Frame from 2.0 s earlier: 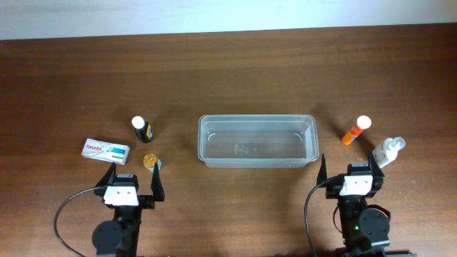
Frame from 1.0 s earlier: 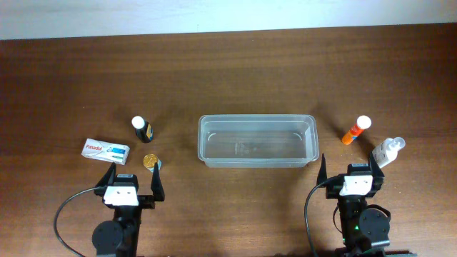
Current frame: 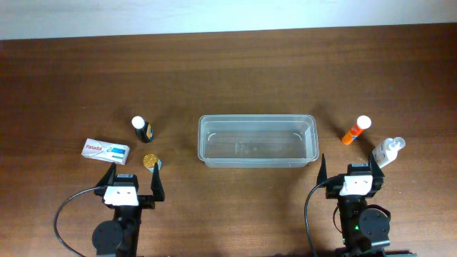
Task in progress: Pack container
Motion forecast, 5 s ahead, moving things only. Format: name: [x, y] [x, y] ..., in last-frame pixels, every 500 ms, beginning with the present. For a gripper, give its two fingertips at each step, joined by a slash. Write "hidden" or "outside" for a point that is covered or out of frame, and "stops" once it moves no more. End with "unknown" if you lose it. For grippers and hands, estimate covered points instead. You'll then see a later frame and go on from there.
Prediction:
orange tube with white cap: [356, 130] [356, 130] [356, 130] [356, 130] [356, 130] [356, 130] [357, 131] [353, 131] [333, 127] [305, 133] [303, 133]
robot's left gripper: [116, 164]/[155, 164] [116, 164]/[155, 164] [104, 156]/[146, 154] [106, 137]/[146, 133] [112, 140]/[150, 136] stops
robot's right gripper: [325, 156]/[365, 153] [325, 155]/[364, 154] [333, 149]/[373, 152] [349, 104]/[390, 109] [339, 118]/[372, 127] [339, 126]/[367, 135] [353, 129]/[361, 132] [348, 128]/[356, 130] [333, 118]/[342, 117] [301, 125]/[309, 124] [298, 125]/[306, 124]

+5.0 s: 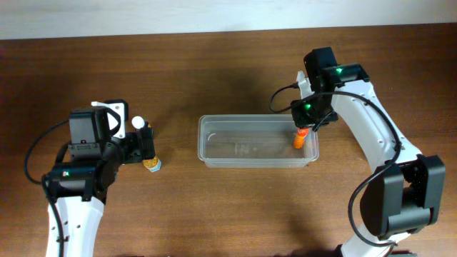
white bottle with clear cap: hidden [388, 153] [388, 153] [388, 153] [388, 153] [388, 153] [388, 153] [378, 149] [342, 145] [306, 141] [303, 145]
robot's right gripper: [298, 125]/[306, 124] [295, 128]/[312, 125] [365, 97]/[398, 111] [386, 133]/[414, 151] [389, 141]/[402, 149] [388, 142]/[399, 150] [391, 144]/[396, 147] [383, 141]/[387, 143] [338, 134]/[343, 134] [307, 135]/[312, 134] [303, 139]/[309, 138]

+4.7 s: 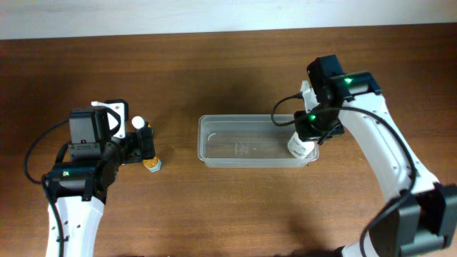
dark bottle with white cap: [143, 130] [143, 130] [143, 130] [143, 130] [143, 130] [140, 130] [155, 113] hidden [271, 139] [273, 143] [275, 147]
robot's left gripper: [111, 140]/[150, 136] [111, 140]/[150, 136] [111, 140]/[150, 136] [113, 117]/[150, 114] [121, 125]/[153, 121] [132, 124]/[143, 123] [140, 116]/[149, 116] [209, 96]/[218, 100] [275, 119]/[282, 124] [281, 116]/[288, 121] [278, 115]/[292, 126]
robot's right gripper: [303, 138]/[307, 137] [300, 140]/[313, 138] [317, 110]/[348, 109] [372, 111]/[404, 123] [366, 113]/[395, 125] stops

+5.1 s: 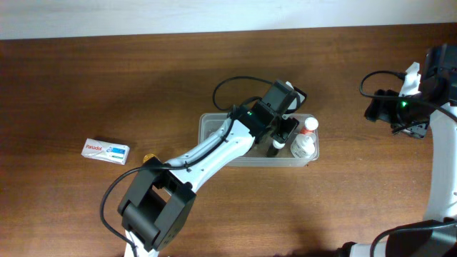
small jar with gold lid: [152, 163] [152, 163] [152, 163] [153, 163] [155, 162] [156, 163] hidden hidden hidden [265, 140] [265, 140]
robot's left gripper: [277, 115]/[292, 126] [231, 86]/[264, 103] [116, 131]/[155, 122] [133, 159]/[166, 151] [147, 163]/[165, 158] [150, 164]/[161, 161] [162, 128]/[176, 126] [250, 114]/[263, 118] [252, 126]/[273, 133] [213, 99]/[248, 105] [88, 131]/[113, 103]

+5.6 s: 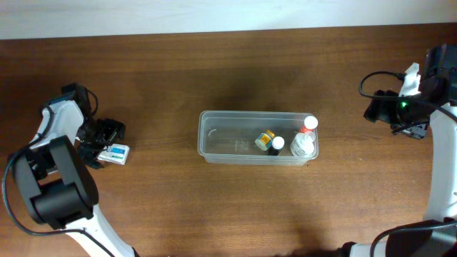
white Panadol box: [106, 151] [106, 151] [107, 133] hidden [238, 139] stops
robot's left gripper: [104, 167]/[122, 140] [110, 163]/[120, 148] [109, 141]/[117, 131] [172, 104]/[187, 105] [223, 120]/[234, 134] [203, 104]/[223, 121] [101, 88]/[142, 87] [71, 117]/[120, 111] [73, 198]/[123, 190] [79, 213]/[128, 205] [79, 213]/[128, 205]
robot's right gripper: [366, 115]/[395, 126] [366, 115]/[395, 126] [366, 115]/[395, 126] [366, 115]/[395, 126] [366, 115]/[395, 126] [360, 112]/[389, 121] [315, 90]/[351, 87] [333, 101]/[376, 96] [324, 183]/[364, 176] [319, 199]/[356, 194] [325, 179]/[366, 171]

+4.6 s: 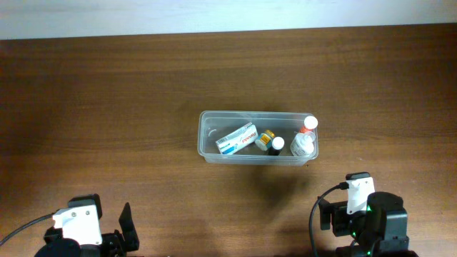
robot's left gripper: [79, 213]/[128, 205] [79, 213]/[128, 205] [79, 213]/[128, 205] [79, 213]/[128, 205] [79, 213]/[128, 205] [79, 191]/[127, 184] [95, 173]/[138, 168] [109, 166]/[149, 164] stops
robot's right gripper: [319, 199]/[356, 194] [323, 170]/[364, 162] [314, 160]/[352, 152] stops

